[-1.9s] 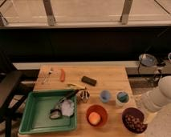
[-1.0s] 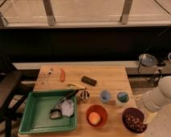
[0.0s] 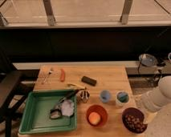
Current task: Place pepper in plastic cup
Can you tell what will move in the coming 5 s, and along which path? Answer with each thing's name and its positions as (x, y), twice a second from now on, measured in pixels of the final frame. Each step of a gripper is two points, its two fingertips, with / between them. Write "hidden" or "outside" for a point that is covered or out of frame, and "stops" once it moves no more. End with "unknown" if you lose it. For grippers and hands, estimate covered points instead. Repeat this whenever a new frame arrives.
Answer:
robot's right gripper: (144, 122)/(132, 99) (145, 120)/(132, 98) (134, 99)/(117, 82) (124, 94)/(106, 80) (122, 92)/(103, 79) (106, 83)/(86, 75) (90, 75)/(71, 70) (81, 73)/(63, 68) (81, 73)/(63, 68) (76, 71)/(59, 68) (72, 71)/(56, 71)

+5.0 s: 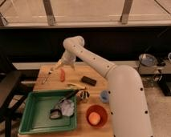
red pepper: (63, 75) (63, 75) (63, 75) (63, 75) (63, 75) (62, 74) (62, 73) (63, 71) (70, 73) (80, 82) (84, 89)
robot's right gripper: (72, 71)/(56, 71) (70, 72)/(54, 71) (70, 72)/(54, 71) (67, 73)/(51, 73) (68, 77)/(53, 77) (65, 79)/(55, 79) (61, 79)/(60, 79) (62, 74)/(61, 74) (71, 75)/(70, 75) (79, 84)/(78, 84) (85, 91)/(84, 91)

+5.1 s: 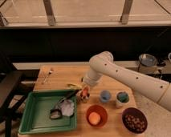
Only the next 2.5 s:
red pepper: (85, 90) (91, 91) (97, 92) (103, 94) (105, 96) (104, 97)
robot's right gripper: (85, 91)/(84, 91) (86, 91)/(85, 91) (94, 94)/(93, 93) (107, 97)/(100, 94) (112, 102)/(97, 92) (112, 103)/(96, 92)

